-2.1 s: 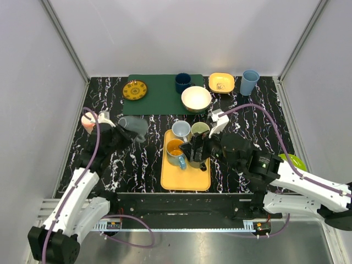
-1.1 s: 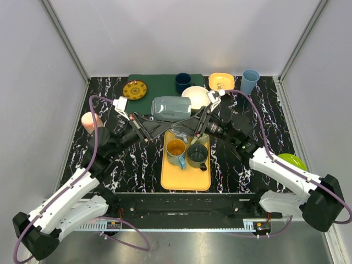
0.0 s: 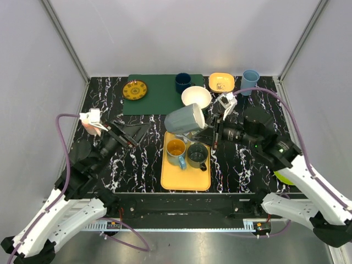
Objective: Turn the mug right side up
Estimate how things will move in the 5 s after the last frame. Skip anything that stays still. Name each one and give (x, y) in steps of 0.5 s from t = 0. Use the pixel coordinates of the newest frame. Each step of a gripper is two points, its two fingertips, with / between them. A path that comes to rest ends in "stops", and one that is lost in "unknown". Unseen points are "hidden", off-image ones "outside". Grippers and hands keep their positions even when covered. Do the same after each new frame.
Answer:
grey-blue mug with white interior: (185, 120) (196, 172) hidden hidden (197, 175) stops
pink mug: (91, 122) (91, 122) (91, 122) (91, 122) (91, 122) hidden hidden (91, 122) (96, 120) (104, 117) (126, 102)
robot's left gripper: (142, 124)/(150, 123) (131, 136)/(144, 130) (132, 140)/(145, 134) (132, 143)/(145, 137) (129, 143)/(142, 137) (99, 144)/(112, 133) (98, 133)/(109, 125) (94, 133)/(102, 127) (93, 128)/(97, 125) (95, 126)/(95, 126) (129, 111)/(129, 111)
robot's right gripper: (192, 136)/(193, 136) (208, 183)/(210, 182) (206, 183)/(208, 182) (205, 185)/(206, 185) (199, 186)/(209, 180) (190, 151)/(205, 144) (186, 140)/(203, 132) (194, 137)/(211, 130) (194, 137)/(212, 131) (195, 137)/(212, 131) (175, 139)/(189, 134)

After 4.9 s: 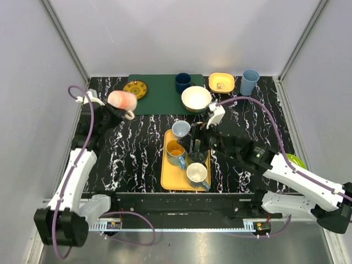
pink mug: (123, 102) (149, 105) (156, 107) (155, 106) (157, 109) (168, 122) (166, 165) (172, 171) hidden hidden (174, 176)
robot's left gripper: (124, 112)/(124, 111) (148, 117)/(149, 117) (155, 122)/(155, 121) (155, 121)/(155, 121) (155, 122)/(156, 121) (132, 132)/(137, 129) (120, 143)/(127, 137) (118, 146)/(126, 139) (120, 148)/(128, 142) (120, 149)/(129, 142) (122, 149)/(137, 140)
robot's right gripper: (179, 140)/(193, 135) (165, 136)/(169, 135) (162, 127)/(164, 126) (158, 124)/(160, 124) (160, 124)/(160, 124) (180, 134)/(180, 134) (182, 175)/(183, 174) (182, 181)/(183, 180) (185, 186)/(186, 185) (169, 189)/(184, 177) (209, 124)/(230, 124)

